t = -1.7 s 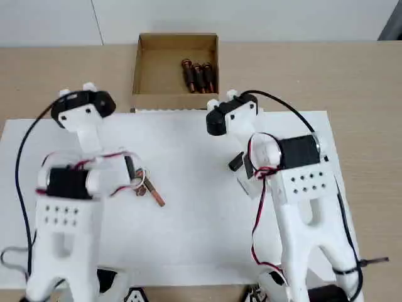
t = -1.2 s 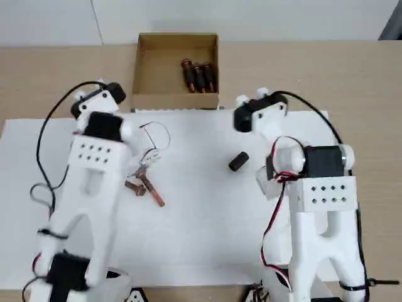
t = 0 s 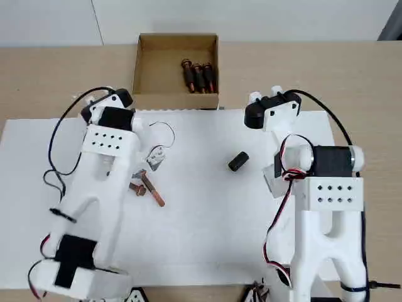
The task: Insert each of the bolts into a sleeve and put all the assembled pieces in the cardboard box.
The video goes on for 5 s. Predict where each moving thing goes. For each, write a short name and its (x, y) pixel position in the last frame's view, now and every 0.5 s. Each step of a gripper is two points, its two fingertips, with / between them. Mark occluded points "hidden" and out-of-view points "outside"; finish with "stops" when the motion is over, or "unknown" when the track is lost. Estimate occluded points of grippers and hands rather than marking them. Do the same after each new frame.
copper-colored bolt: (151, 187) (151, 187) (151, 187) (153, 188) (154, 160) (152, 119) (149, 103) (147, 121) (146, 141) (150, 148) (157, 149)
black sleeve: hidden hidden hidden hidden (284, 169) (291, 164) (297, 157) (274, 158) (245, 161) (214, 170) (195, 177)
left gripper: (134, 177)/(154, 169) (137, 186)/(155, 179) (139, 191)/(156, 185) (145, 189)/(155, 184) (146, 157)/(156, 154) (145, 118)/(155, 115) (143, 104)/(155, 103) (141, 121)/(155, 121) (140, 139)/(155, 138) (142, 145)/(157, 142) (148, 145)/(162, 140)
right gripper: (277, 173)/(288, 171) (277, 173)/(288, 171) (277, 173)/(288, 171) (277, 173)/(288, 171) (279, 172)/(291, 169) (284, 165)/(299, 162) (287, 158)/(305, 157) (264, 160)/(282, 158) (235, 163)/(253, 159) (205, 171)/(222, 164) (188, 179)/(202, 170)

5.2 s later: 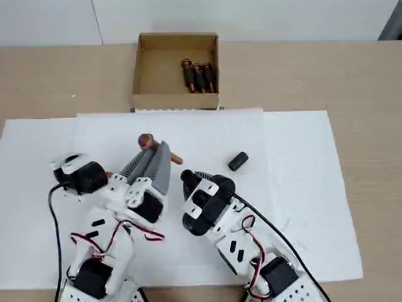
copper-colored bolt: (160, 150) (170, 158) (178, 165) (186, 172) (192, 177) (194, 179) (200, 177) (215, 173) (227, 169) hidden hidden
black sleeve: (191, 179) (193, 178) (194, 179) (195, 179) (196, 180) (194, 180) (200, 178) (215, 174) (227, 171) hidden (193, 73)
left gripper: (151, 145)/(165, 141) (161, 154)/(175, 149) (169, 160)/(183, 158) (176, 167)/(192, 167) (178, 171)/(196, 176) (168, 164)/(191, 174) (149, 158)/(169, 161) (130, 160)/(143, 161) (114, 162)/(122, 162) stops
right gripper: (184, 182)/(197, 172) (187, 181)/(200, 169) (187, 181)/(200, 169) (188, 181)/(201, 169) (188, 181)/(201, 168) (187, 180)/(199, 167) (192, 178)/(205, 167) (207, 175)/(221, 166) (218, 163)/(233, 156) (209, 116)/(223, 109) (187, 75)/(200, 70)

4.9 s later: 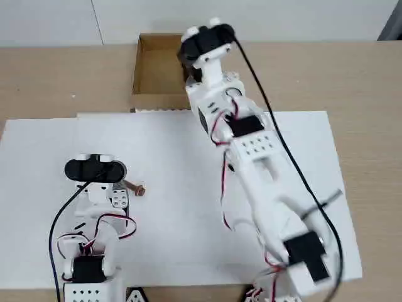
black sleeve: (195, 73) (186, 74) (181, 75) hidden hidden hidden hidden hidden hidden hidden hidden
right gripper: (188, 74)/(202, 69) (181, 76)/(193, 71) (175, 77)/(189, 71) (175, 73)/(194, 66) (178, 68)/(197, 61) (187, 73)/(206, 67) (199, 92)/(218, 90) (209, 109)/(228, 111) (218, 126)/(237, 131) (227, 142)/(245, 151) (230, 150)/(246, 160)

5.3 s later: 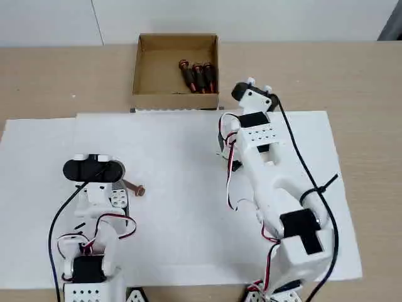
black sleeve: (238, 161) (238, 159) (238, 151) (243, 135) hidden hidden hidden hidden hidden hidden hidden
left gripper: (113, 162)/(121, 162) (113, 162)/(121, 162) (113, 162)/(121, 162) (113, 162)/(121, 162) (107, 163)/(115, 163) (94, 157)/(102, 157) (95, 162)/(101, 165) (100, 171)/(105, 178) (112, 172)/(114, 189) (121, 175)/(122, 196) (123, 173)/(123, 193)
right gripper: (231, 154)/(247, 164) (233, 153)/(246, 163) (234, 147)/(244, 155) (238, 130)/(250, 137) (248, 139)/(261, 145) (257, 173)/(270, 177) (262, 185)/(274, 190) (265, 189)/(278, 194) stops

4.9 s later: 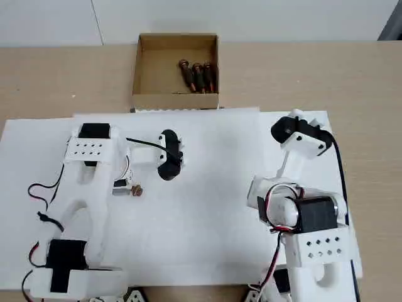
copper-colored bolt: (124, 184) (124, 184) (125, 184) (143, 154) hidden (160, 131) (154, 134) (146, 152) (155, 163) (161, 160) (162, 158)
black sleeve: hidden hidden hidden hidden hidden (274, 171) (279, 176) (274, 174) hidden (205, 184) (195, 182)
left gripper: (122, 172)/(122, 193) (127, 178)/(126, 194) (129, 180)/(128, 190) (148, 150)/(146, 160) (155, 128)/(161, 135) (158, 123)/(168, 129) (149, 126)/(164, 131) (141, 147)/(156, 148) (146, 154)/(161, 152) (150, 152)/(165, 147) (150, 151)/(164, 146)
right gripper: (266, 189)/(278, 194) (266, 189)/(278, 194) (266, 189)/(278, 194) (266, 189)/(278, 194) (265, 180)/(279, 182) (264, 169)/(282, 169) (268, 176)/(286, 174) (264, 174)/(283, 171) (239, 176)/(255, 170) (197, 185)/(212, 176) (188, 184)/(202, 173)

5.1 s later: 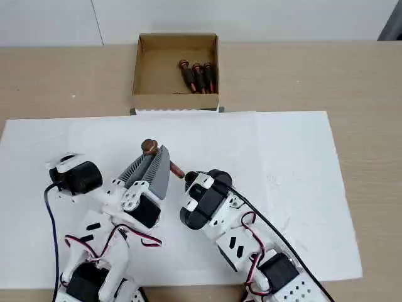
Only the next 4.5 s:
copper-colored bolt: (162, 158) (166, 161) (177, 168) (186, 176) (189, 183) hidden (208, 171) (239, 166) (258, 167) hidden
black sleeve: (193, 181) (189, 184) (192, 182) (191, 183) (190, 184) (193, 182) (209, 173) (239, 168) (258, 170) hidden
left gripper: (150, 150)/(164, 145) (154, 152)/(167, 148) (166, 160)/(180, 157) (177, 167)/(190, 165) (178, 162)/(199, 166) (168, 153)/(187, 157) (144, 148)/(150, 149) (131, 157)/(137, 157) (129, 164)/(136, 164) (129, 164)/(136, 164)
right gripper: (187, 184)/(200, 172) (182, 187)/(195, 175) (184, 183)/(195, 171) (184, 183)/(196, 171) (184, 184)/(197, 172) (185, 182)/(194, 169) (199, 172)/(214, 158) (230, 167)/(247, 158) (249, 169)/(266, 164) (250, 167)/(266, 163)

